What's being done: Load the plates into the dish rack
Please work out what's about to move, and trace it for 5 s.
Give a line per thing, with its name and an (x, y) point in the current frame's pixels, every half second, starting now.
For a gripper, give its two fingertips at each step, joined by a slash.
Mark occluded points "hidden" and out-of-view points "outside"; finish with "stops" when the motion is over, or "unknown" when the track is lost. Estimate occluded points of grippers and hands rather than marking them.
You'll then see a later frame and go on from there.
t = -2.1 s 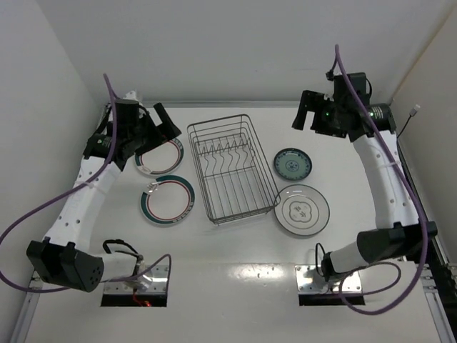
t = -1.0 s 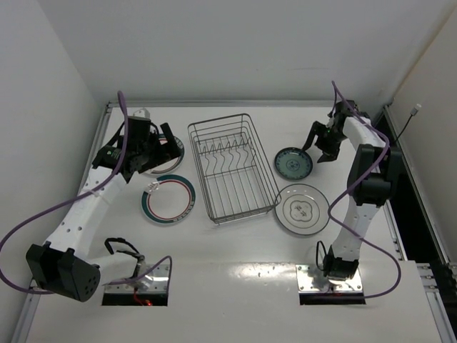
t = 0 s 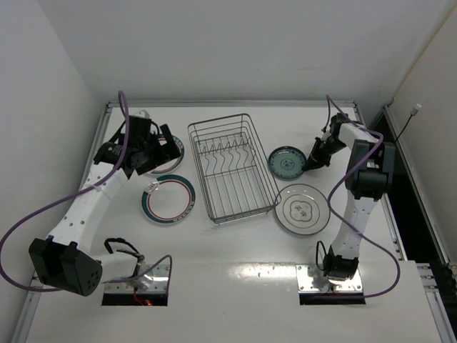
small blue patterned plate: (287, 162) (289, 119) (260, 122) (255, 135) (248, 148) stops
white plate with thin dark rim: (302, 209) (302, 209) (302, 209) (302, 209) (302, 209) (302, 209) (301, 209) (298, 208) (305, 190) (308, 153) (288, 122)
robot's left gripper: (157, 166)/(180, 154) (158, 165)/(181, 154) (157, 166)/(181, 155) (156, 167)/(179, 156) (154, 164)/(179, 153) (158, 162)/(182, 151) (160, 163)/(183, 152) (162, 171)/(184, 160) stops
robot's right gripper: (305, 169)/(305, 169) (304, 109)/(304, 109) (275, 126)/(275, 126) (263, 133)/(263, 133) (258, 145)/(262, 145) (325, 163)/(338, 167) (323, 212)/(335, 220) (316, 228)/(318, 229) (331, 191)/(331, 191) (329, 171)/(329, 171) (309, 124)/(309, 124)

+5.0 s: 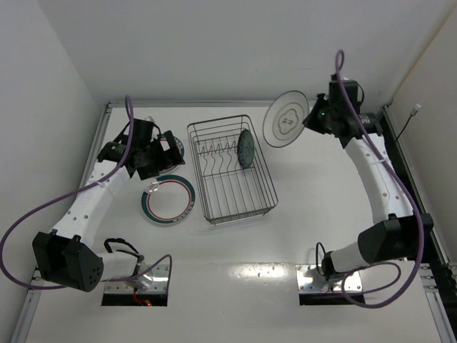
white plate with thin dark rim: (286, 119) (254, 133) (249, 136) (243, 148) (241, 147) stops
robot's left gripper: (161, 173)/(184, 162) (160, 174)/(183, 163) (157, 173)/(180, 163) (155, 174)/(179, 163) (147, 181)/(169, 167) (141, 205)/(161, 189) (139, 222)/(155, 206) (150, 219)/(151, 219) (147, 218)/(150, 215) (151, 221)/(154, 218) (150, 211)/(151, 210)
robot's right gripper: (305, 122)/(305, 122) (268, 119)/(268, 119) (262, 118)/(262, 118) (246, 130)/(246, 130) (253, 119)/(261, 117) (258, 144)/(264, 143) (259, 144)/(265, 143) (260, 143)/(267, 142) stops

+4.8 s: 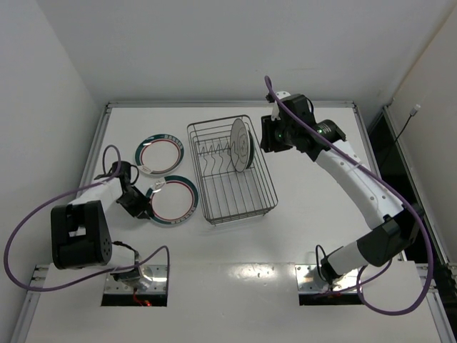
green and red rimmed plate: (171, 200) (164, 181) (165, 175) (166, 141) (185, 133) (208, 132) (231, 130) (238, 114) (238, 133) (236, 141) (235, 143)
robot's left gripper: (152, 216)/(153, 215) (145, 190)/(145, 190) (148, 179)/(148, 179) (146, 140)/(146, 140) (164, 136)/(164, 136) (193, 140)/(193, 140) (177, 153)/(187, 145) (150, 172)/(168, 158) (147, 176)/(166, 163) stops
robot's right gripper: (262, 145)/(269, 144) (261, 146)/(267, 145) (257, 147)/(263, 146) (235, 149)/(242, 151) (230, 147)/(236, 152) (227, 146)/(232, 152) (242, 133)/(243, 134) (248, 126)/(249, 125) (244, 132)/(246, 132) (235, 137)/(236, 136) (241, 139)/(242, 138)

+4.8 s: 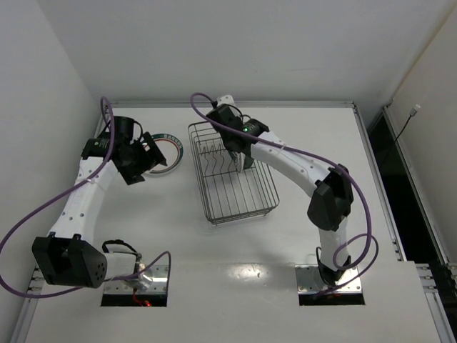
green and red rimmed plate: (159, 154) (159, 154) (159, 154) (159, 154) (159, 154) (159, 154) (159, 154) (161, 150) (160, 147) (159, 136) (189, 113)
robot's left gripper: (147, 177)/(166, 164) (147, 178)/(166, 165) (147, 179)/(166, 165) (145, 182)/(164, 169) (150, 181)/(167, 168) (159, 189)/(173, 176) (153, 183)/(163, 166) (155, 173)/(158, 165) (152, 164)/(152, 164) (143, 135)/(143, 135) (155, 113)/(155, 113)
robot's right gripper: (236, 138)/(238, 138) (243, 138)/(245, 137) (242, 135)/(244, 135) (236, 151)/(237, 150) (233, 149)/(247, 144) (247, 124)/(266, 120) (255, 137)/(274, 133) (258, 138)/(276, 134) (259, 139)/(277, 135) (251, 137)/(269, 134) (234, 131)/(241, 140)

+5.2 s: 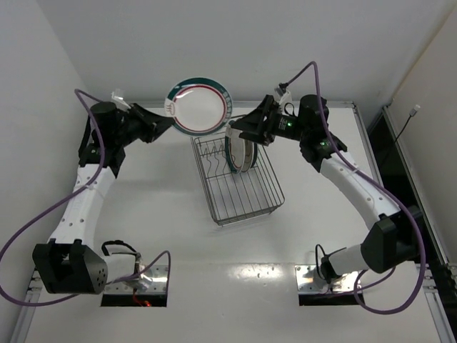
green and red rimmed plate: (199, 106) (219, 125) (216, 114) (232, 118) (241, 120) (236, 123) (234, 132) (229, 147) stops
robot's left gripper: (173, 120)/(173, 119) (196, 133)/(196, 132) (190, 123)/(190, 123) (203, 125)/(203, 125) (186, 130)/(194, 122) (148, 165)/(162, 154) (138, 169)/(152, 158) (137, 173)/(151, 162) (139, 173)/(153, 163) (142, 180)/(155, 169) (145, 179)/(158, 169)
robot's right gripper: (233, 125)/(239, 134) (231, 126)/(236, 136) (256, 117)/(262, 127) (253, 120)/(258, 130) (255, 122)/(255, 122) (249, 111)/(249, 111) (243, 122)/(244, 122) (231, 140)/(231, 140) (234, 128)/(251, 121) (277, 177)/(294, 176) (274, 195)/(277, 195)

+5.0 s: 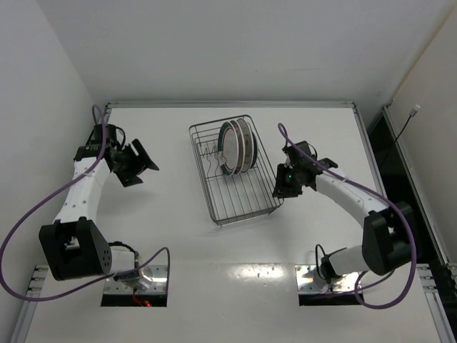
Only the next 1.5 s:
wire dish rack: (236, 169) (234, 171) (234, 170) (230, 161)
robot's right gripper: (274, 195)/(276, 196) (271, 198)/(272, 198) (269, 199)/(270, 200) (256, 182)/(275, 191)

